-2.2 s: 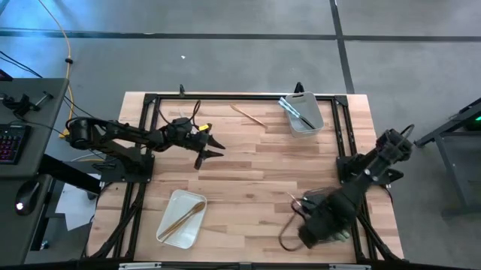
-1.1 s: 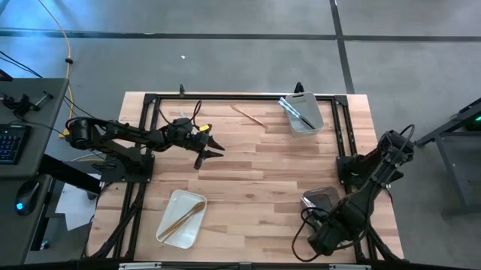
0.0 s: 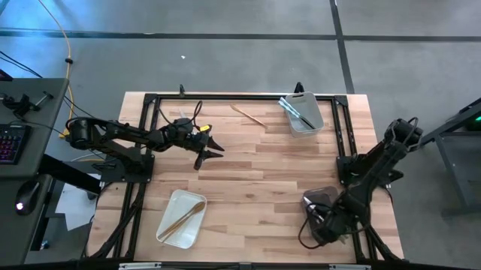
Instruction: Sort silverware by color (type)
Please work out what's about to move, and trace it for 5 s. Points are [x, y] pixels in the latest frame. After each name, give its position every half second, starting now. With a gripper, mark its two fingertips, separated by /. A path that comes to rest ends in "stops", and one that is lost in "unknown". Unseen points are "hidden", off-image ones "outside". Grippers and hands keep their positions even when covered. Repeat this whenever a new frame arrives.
utensil with pale blue handle: [186, 125] [186, 125] [186, 125] [186, 125] hidden hidden [187, 134] [218, 133] [239, 131] stops
robot's left gripper: [224, 151]/[223, 156] [224, 149]/[223, 153] [216, 149]/[215, 153] [198, 146]/[198, 151] [199, 138]/[196, 146] [197, 140]/[195, 144] [208, 140]/[207, 141] [234, 130]/[234, 131] [240, 123]/[240, 125] stops
robot's right gripper: [333, 237]/[333, 237] [332, 236]/[334, 234] [318, 211]/[318, 211] [288, 181]/[288, 181] [282, 169]/[282, 169] [281, 169]/[281, 169] [281, 167]/[281, 167] [262, 154]/[262, 151] [247, 144]/[250, 136] [241, 137]/[245, 129] [234, 133]/[237, 125]

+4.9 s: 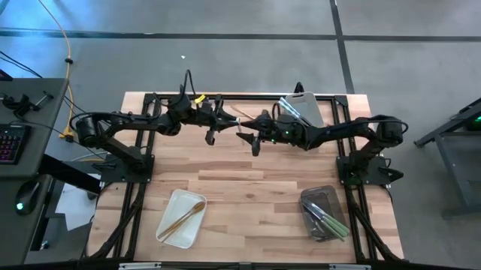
utensil with pale blue handle: [240, 132] [242, 130] hidden [296, 113] stops
robot's left gripper: [239, 121]/[239, 123] [239, 117]/[239, 119] [235, 113]/[235, 121] [230, 120]/[229, 127] [229, 121]/[229, 128] [230, 125]/[230, 132] [232, 131]/[232, 138] [232, 133]/[231, 140] stops
robot's right gripper: [237, 133]/[240, 125] [234, 129]/[234, 128] [259, 112]/[259, 112] [289, 105]/[289, 104] [290, 109]/[291, 108] [278, 110]/[280, 107] [262, 126]/[265, 123] [264, 130]/[266, 128] [258, 132]/[260, 131] [257, 126]/[259, 124] [256, 126]/[259, 124]

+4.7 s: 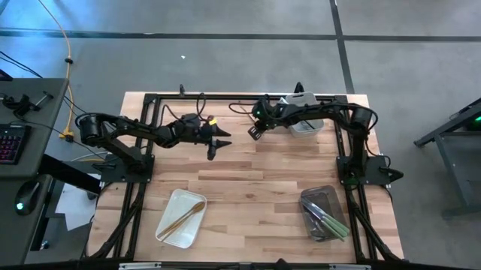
wooden knife: [250, 116] [250, 116] [253, 124] [243, 139] [240, 147] [237, 156] [236, 160] [235, 164] [233, 167] [229, 166] [229, 164]
robot's left gripper: [231, 136]/[232, 142] [230, 137]/[231, 141] [223, 137]/[223, 137] [217, 136]/[217, 136] [215, 139]/[215, 139] [218, 152]/[218, 152] [218, 158]/[218, 158] [221, 157]/[223, 163] [228, 147]/[228, 153] [223, 163]/[223, 163] [218, 163]/[218, 163]
robot's right gripper: [256, 126]/[258, 125] [256, 126]/[258, 125] [256, 132]/[256, 132] [250, 152]/[251, 152] [239, 167]/[242, 167] [244, 174]/[245, 173] [230, 173]/[230, 173] [239, 165]/[239, 165] [246, 167]/[246, 167] [251, 157]/[251, 157] [252, 157]/[252, 157]

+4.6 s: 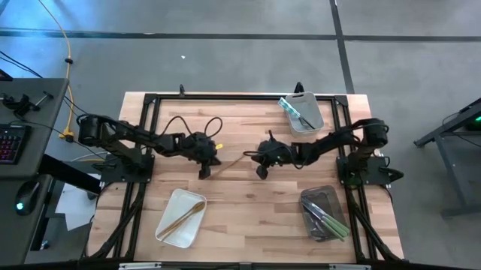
wooden knife: [228, 166] [230, 164] [232, 163] [234, 161] [234, 161] hidden hidden hidden [217, 166] [219, 163] [221, 160]
white plastic tray: [181, 219] [181, 219] [181, 219] [181, 219] [181, 219] [181, 219] [181, 219] [181, 219] [181, 219] [180, 211] [181, 204]
wooden spoon: [183, 220] [183, 220] [183, 220] [183, 220] [183, 220] [183, 220] [183, 220] [183, 220] [183, 220] [181, 209] [180, 200]
slim wooden utensil: [180, 221] [180, 221] [180, 221] [180, 221] [180, 221] [180, 221] [180, 221] [180, 221] [180, 221] [182, 208] [183, 195]
robot's left gripper: [221, 163]/[221, 164] [218, 163]/[218, 163] [226, 161]/[226, 161] [229, 163]/[228, 168] [242, 167]/[240, 173] [244, 167]/[242, 172] [238, 171]/[238, 171] [233, 179]/[233, 179] [226, 188]/[224, 191] [225, 185]/[221, 188] [224, 183]/[221, 186]
robot's right gripper: [251, 158]/[251, 158] [252, 157]/[252, 157] [252, 158]/[252, 158] [251, 167]/[251, 167] [256, 169]/[256, 169] [273, 159]/[273, 159] [274, 159]/[274, 159] [274, 160]/[274, 160] stops

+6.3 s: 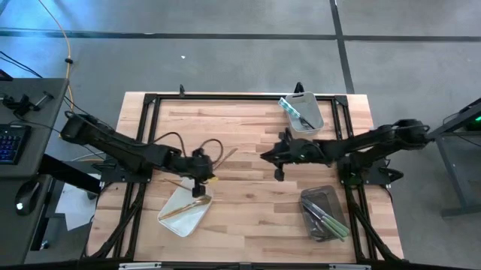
wooden knife: [223, 160] [223, 160] [223, 161] [223, 165] [218, 163] [215, 164] stops
robot's left gripper: [215, 177]/[215, 177] [210, 167]/[212, 171] [214, 163]/[216, 168] [212, 165]/[212, 166] [212, 163]/[212, 163] [214, 160]/[214, 161] [219, 162]/[219, 168] [218, 164]/[218, 166] [219, 162]/[219, 162] [218, 161]/[218, 161] [222, 162]/[222, 162]
robot's right gripper: [262, 157]/[262, 156] [254, 146]/[255, 141] [254, 136]/[254, 132] stops

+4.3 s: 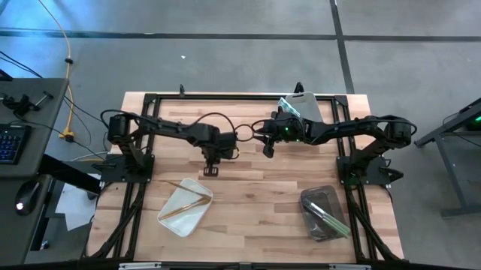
robot's left gripper: [217, 161]/[217, 161] [221, 162]/[221, 162] [223, 162]/[223, 162] [221, 161]/[221, 165] [217, 164]/[217, 165] [220, 164]/[220, 165] [222, 162]/[222, 162] [222, 161]/[222, 161] [224, 157]/[224, 157] [211, 161]/[212, 166] [199, 161]/[199, 166]
robot's right gripper: [253, 136]/[254, 133] [253, 136]/[254, 133] [249, 149]/[249, 145] [244, 163]/[244, 156] [242, 162]/[243, 156] [243, 165]/[243, 158] [243, 164]/[243, 157] [238, 160]/[238, 154] stops

